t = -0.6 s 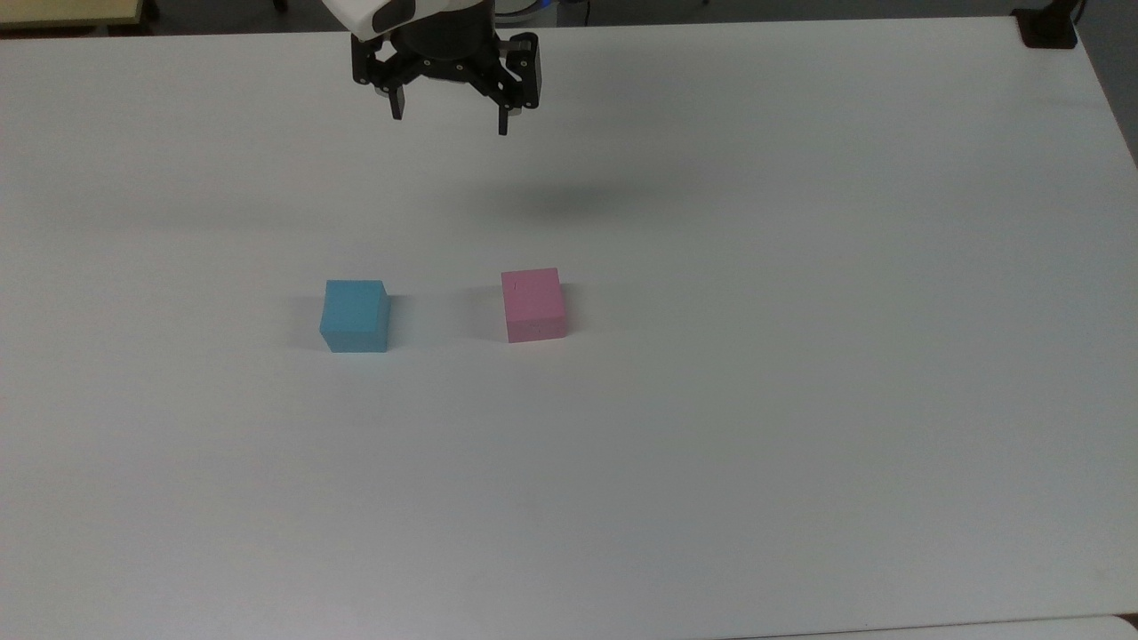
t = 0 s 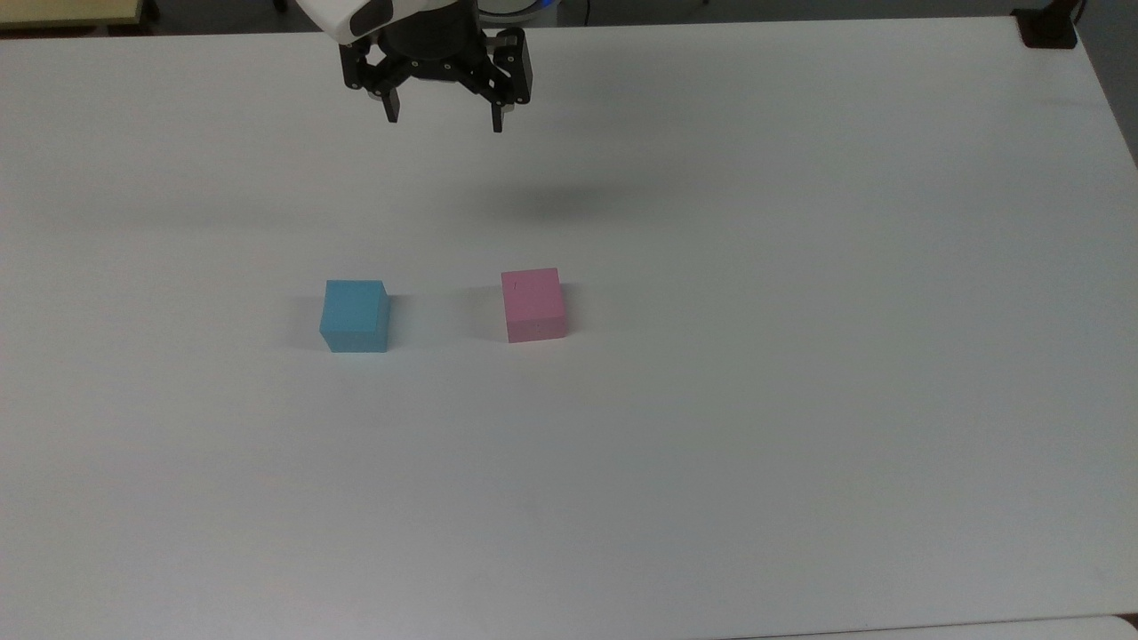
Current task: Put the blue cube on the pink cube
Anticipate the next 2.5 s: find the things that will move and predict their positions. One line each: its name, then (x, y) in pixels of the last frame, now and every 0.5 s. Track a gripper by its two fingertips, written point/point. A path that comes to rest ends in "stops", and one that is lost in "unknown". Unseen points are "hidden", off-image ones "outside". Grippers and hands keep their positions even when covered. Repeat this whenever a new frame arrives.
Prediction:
blue cube: (356, 315) (356, 315) (356, 315) (356, 316) (365, 312) (464, 291)
gripper: (398, 114)/(492, 123) (386, 127)/(480, 132) (333, 237)/(418, 246) (308, 312)/(385, 322) (337, 322)/(387, 327) (445, 285)/(495, 288)

